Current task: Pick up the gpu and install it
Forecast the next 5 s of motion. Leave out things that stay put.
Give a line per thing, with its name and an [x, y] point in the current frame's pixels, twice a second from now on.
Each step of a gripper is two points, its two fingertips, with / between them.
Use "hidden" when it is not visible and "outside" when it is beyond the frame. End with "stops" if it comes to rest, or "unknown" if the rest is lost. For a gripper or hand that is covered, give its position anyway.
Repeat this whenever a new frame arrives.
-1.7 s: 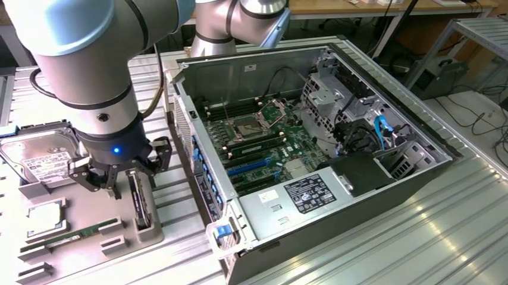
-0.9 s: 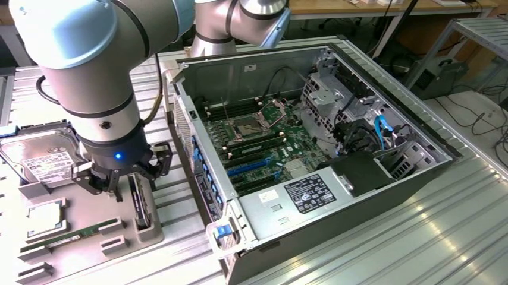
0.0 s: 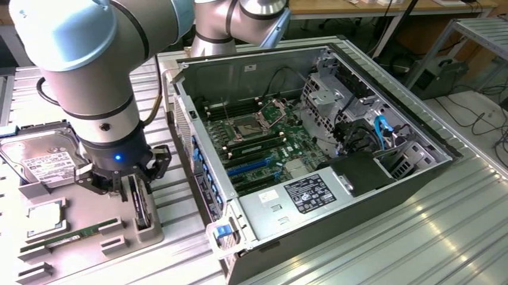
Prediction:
black graphics card: [139, 200] [139, 200] [139, 200] [139, 200] [139, 200] [139, 200] [139, 200] [138, 199] [137, 197] [136, 194] [134, 191]

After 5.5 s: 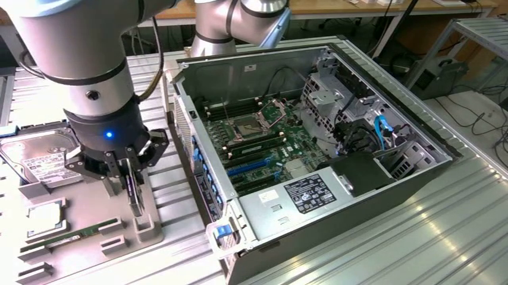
black graphics card: [133, 187] [131, 183] [129, 178] [128, 174] [126, 171] [123, 163] [120, 153] [117, 142] [115, 139] [114, 135] [112, 131]
gripper: [139, 181]/[128, 184] [138, 177]/[126, 180] [136, 173]/[124, 176] [135, 169]/[123, 172] [134, 166]/[122, 170] [131, 157]/[118, 160] [128, 147]/[114, 151] [125, 139]/[111, 142] [124, 135]/[109, 138] [123, 132]/[108, 135] [122, 128]/[106, 132]

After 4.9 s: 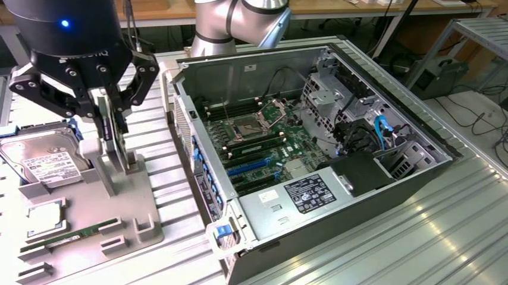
black graphics card: [113, 132] [111, 128] [109, 123] [107, 118] [105, 112] [103, 107] [104, 107] [107, 106] [111, 105] [116, 104] [119, 103]
gripper: [122, 129]/[107, 132] [121, 125]/[105, 128] [119, 121]/[103, 124] [117, 114]/[100, 117] [114, 106]/[97, 109] [114, 104]/[97, 107] [114, 104]/[97, 107] [117, 103]/[100, 106] [122, 103]/[105, 106] [125, 102]/[108, 105] [128, 102]/[111, 104]

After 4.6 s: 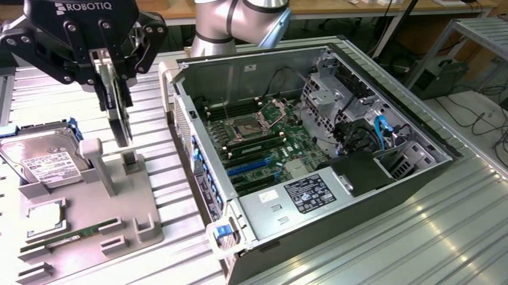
black graphics card: [117, 104] [120, 103] [123, 103] [126, 102] [129, 102] [132, 101] [137, 100] [142, 100] [146, 99] [150, 98] [153, 97]
gripper: [126, 102]/[109, 105] [128, 101]/[112, 104] [131, 101]/[115, 104] [134, 101]/[118, 103] [137, 100]/[120, 103] [140, 100]/[124, 102] [144, 99]/[128, 102] [148, 98]/[132, 101] [152, 98]/[136, 100] [156, 97]/[141, 100] [159, 96]/[143, 99]

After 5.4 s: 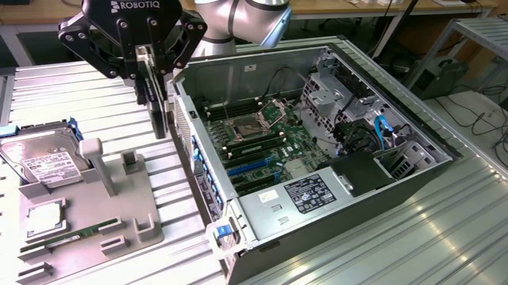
black graphics card: [156, 97] [158, 96] [161, 95] [164, 95] [167, 95] [170, 94] [173, 94] [176, 94] [180, 93] [187, 92] [192, 91]
gripper: [161, 96]/[146, 99] [163, 96]/[148, 99] [165, 96]/[150, 98] [168, 95]/[153, 98] [170, 95]/[155, 97] [173, 94]/[158, 97] [176, 94]/[161, 96] [179, 93]/[164, 96] [182, 93]/[168, 95] [188, 92]/[174, 94] [193, 91]/[179, 93]

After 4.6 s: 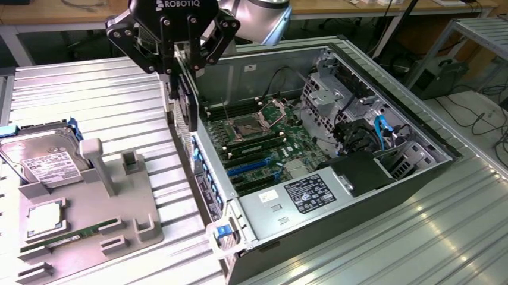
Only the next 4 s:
black graphics card: [188, 92] [192, 91] [197, 91] [201, 90] [205, 90] [209, 89] [213, 89] [217, 88] [221, 88]
gripper: [189, 92]/[175, 94] [194, 91]/[180, 93] [198, 90]/[184, 93] [202, 90]/[188, 92] [207, 89]/[193, 91] [211, 88]/[197, 90] [213, 88]/[200, 90] [217, 87]/[204, 89] [221, 86]/[208, 89]

